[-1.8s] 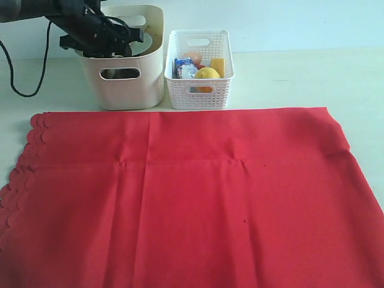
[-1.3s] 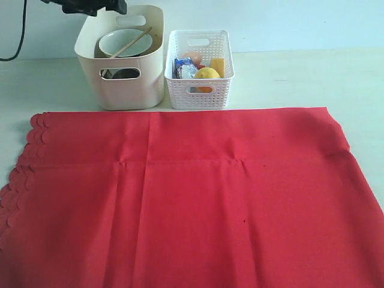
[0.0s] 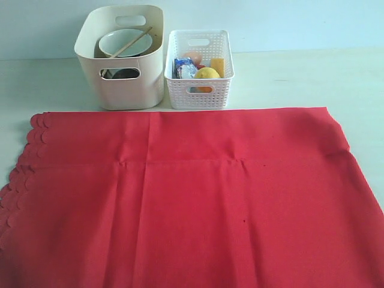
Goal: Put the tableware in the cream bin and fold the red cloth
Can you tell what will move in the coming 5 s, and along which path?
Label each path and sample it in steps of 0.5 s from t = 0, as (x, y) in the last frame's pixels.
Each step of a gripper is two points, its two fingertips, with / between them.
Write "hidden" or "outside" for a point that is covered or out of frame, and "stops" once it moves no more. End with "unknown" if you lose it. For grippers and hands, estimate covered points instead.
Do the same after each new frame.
robot's left gripper: outside outside outside outside (1, 146)/(1, 146) (2, 179)/(3, 179) outside/(17, 181) (5, 208)/(45, 208) outside/(34, 193) outside/(12, 172) outside/(28, 192)
robot's right gripper: outside outside outside outside outside outside outside (350, 153)/(350, 153) (317, 191)/(317, 191) (313, 197)/(314, 197) (314, 193)/(314, 193)

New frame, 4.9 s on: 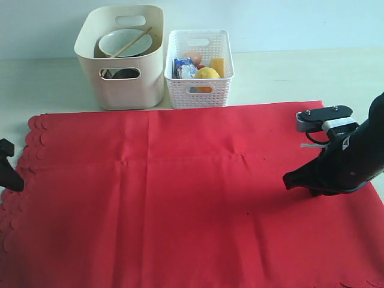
red scalloped cloth: (189, 200) (189, 200) (189, 200) (189, 200) (188, 200) (188, 201) (186, 201) (177, 201) (158, 202) (165, 201) (190, 203)
robot's left gripper: outside/(25, 188) outside/(29, 202) outside/(26, 200) outside/(31, 200) (23, 218)/(51, 204) (40, 218)/(63, 203) (57, 216)/(58, 215) (26, 206)/(27, 205) outside (59, 161)/(61, 160) (152, 156)/(153, 156)
robot's right gripper: (314, 193)/(314, 193) (314, 192)/(314, 192) (314, 192)/(314, 192) (313, 193)/(314, 192) (313, 192)/(313, 192) (312, 192)/(313, 192) (312, 192)/(312, 192) (308, 193)/(309, 193) (274, 204)/(274, 203) (265, 205)/(266, 205) (266, 207)/(266, 207)

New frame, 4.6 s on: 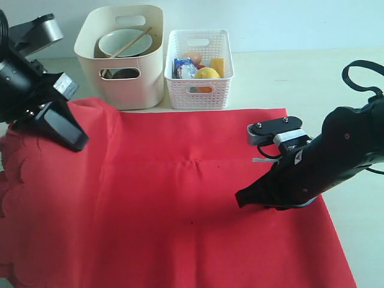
red scalloped cloth: (166, 200) (196, 203) (225, 206) (231, 207) stops
robot's left gripper: (82, 152)/(83, 152) (163, 154)/(164, 154) (209, 147)/(210, 147) (229, 205)/(258, 211) (183, 140)/(218, 151) (154, 162)/(188, 164) (222, 168)/(252, 148) (232, 103)/(254, 78) (137, 79)/(137, 79) (97, 52)/(97, 52) outside
robot's right gripper: (265, 205)/(266, 205) (269, 211)/(269, 211) (301, 165)/(301, 165) (326, 163)/(326, 163) (353, 150)/(353, 150) (351, 149)/(351, 149) (341, 147)/(341, 147) (334, 149)/(334, 149) (267, 180)/(267, 180) (245, 201)/(245, 201) (218, 179)/(218, 179)

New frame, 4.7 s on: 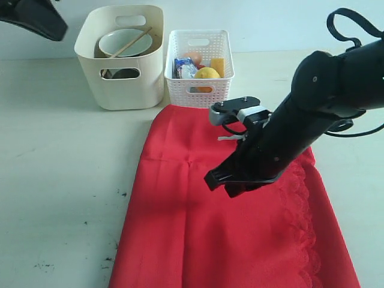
red scalloped cloth: (230, 205) (230, 205) (230, 205) (244, 204) (291, 202) (322, 196) (326, 193) (322, 186) (310, 167) (299, 133) (304, 111)
robot's left gripper: (60, 37)/(61, 37) outside outside outside outside outside outside outside outside outside outside
robot's right gripper: (230, 192)/(230, 192) (215, 179)/(215, 179) (230, 193)/(230, 193) (244, 193)/(244, 193) (298, 193)/(298, 193) (329, 180)/(330, 180) (321, 150)/(321, 150) (315, 158)/(315, 158) (297, 139)/(297, 139) (282, 110)/(282, 110) (281, 90)/(281, 90)

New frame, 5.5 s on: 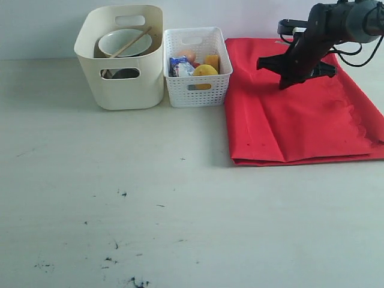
robot's right gripper: (281, 85)/(281, 85) (304, 24)/(304, 24) outside outside outside outside outside stops

